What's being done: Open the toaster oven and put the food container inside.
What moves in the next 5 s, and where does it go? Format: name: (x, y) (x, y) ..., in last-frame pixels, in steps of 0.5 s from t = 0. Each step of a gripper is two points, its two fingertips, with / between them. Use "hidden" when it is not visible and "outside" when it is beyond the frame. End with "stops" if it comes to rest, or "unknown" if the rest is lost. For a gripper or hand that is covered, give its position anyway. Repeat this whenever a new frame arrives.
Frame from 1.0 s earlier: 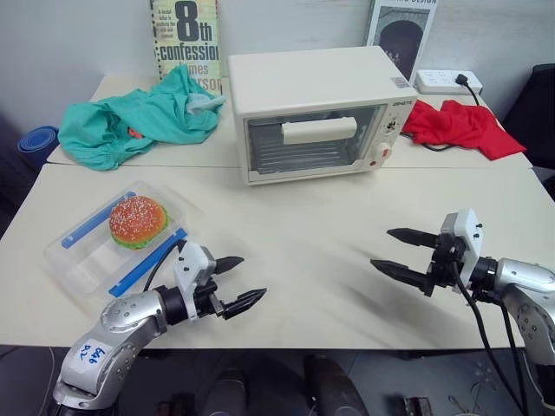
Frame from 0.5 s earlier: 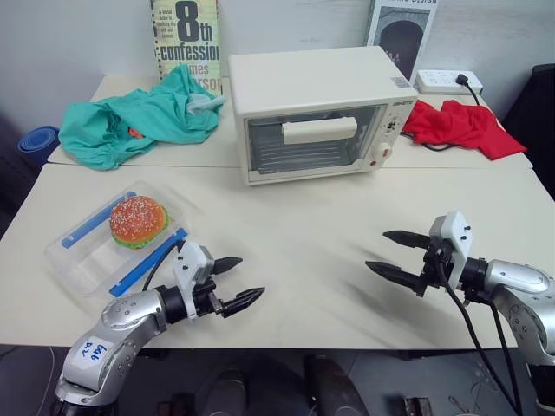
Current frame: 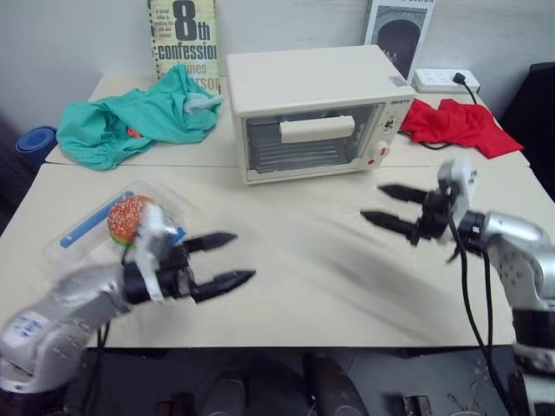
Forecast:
white toaster oven: (317, 112) (323, 105) (313, 103) (308, 103) (310, 107) (314, 108) (322, 111) (318, 110) (325, 113) stops
glass oven door with white handle: (311, 139) (314, 135) (305, 133) (304, 140) (302, 163) (304, 174) (309, 203) (304, 206) (310, 208) stops
clear food container with blue clips: (118, 243) (118, 243) (109, 242) (104, 244) (103, 244) (108, 241) (116, 240) (112, 240) (120, 236) (126, 235) (135, 235)
toy sesame hamburger: (137, 221) (137, 220) (129, 220) (125, 224) (124, 224) (127, 220) (135, 218) (132, 218) (139, 216) (145, 219) (155, 222)
left gripper: (238, 236)/(256, 272) (241, 154)/(258, 192) (244, 151)/(262, 192) (241, 114)/(264, 152) (258, 114)/(268, 120) (261, 157)/(267, 161) (267, 201)/(273, 205) (258, 221)/(264, 224) (127, 237)/(159, 260) (97, 242)/(124, 256) (101, 239)/(116, 251)
right gripper: (377, 187)/(360, 212) (344, 141)/(323, 157) (340, 128)/(319, 147) (345, 133)/(324, 154) (341, 167)/(319, 189) (345, 179)/(327, 198) (388, 221)/(372, 251) (379, 209)/(364, 245) (343, 198)/(347, 248) (336, 196)/(341, 244) (333, 195)/(337, 243)

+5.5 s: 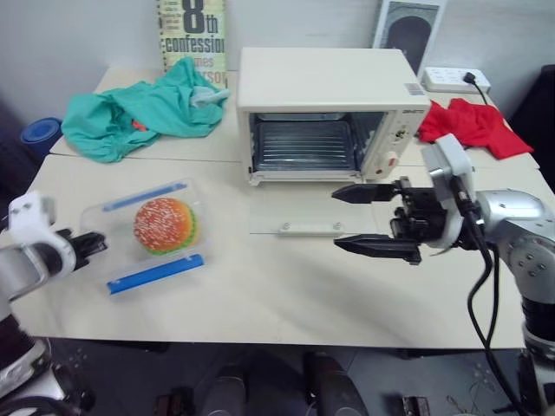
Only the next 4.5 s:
glass oven door with white handle: (312, 209) (315, 209) (315, 209) (314, 209) (312, 209) (311, 211) (308, 210) (306, 209) (308, 210) (304, 199)
clear food container with blue clips: (145, 235) (222, 204) (300, 185) (305, 193) (305, 193) (305, 195) (307, 157) (304, 141) stops
toy sesame hamburger: (165, 225) (238, 197) (310, 181) (319, 189) (317, 189) (317, 191) (319, 153) (315, 135) stops
left gripper: (105, 237)/(108, 245) (180, 199)/(183, 208) (253, 177)/(258, 182) (257, 162)/(259, 168) (229, 147)/(232, 151) (262, 235)/(266, 240) (276, 187)/(280, 191) (280, 163)/(283, 167) (216, 165)/(227, 194) (200, 155)/(213, 198)
right gripper: (331, 195)/(333, 242) (370, 198)/(362, 238) (402, 198)/(384, 232) (407, 202)/(387, 235) (401, 208)/(384, 238) (332, 237)/(330, 242) (324, 187)/(322, 191) (329, 167)/(326, 171) (346, 233)/(343, 236) (354, 216)/(352, 219)

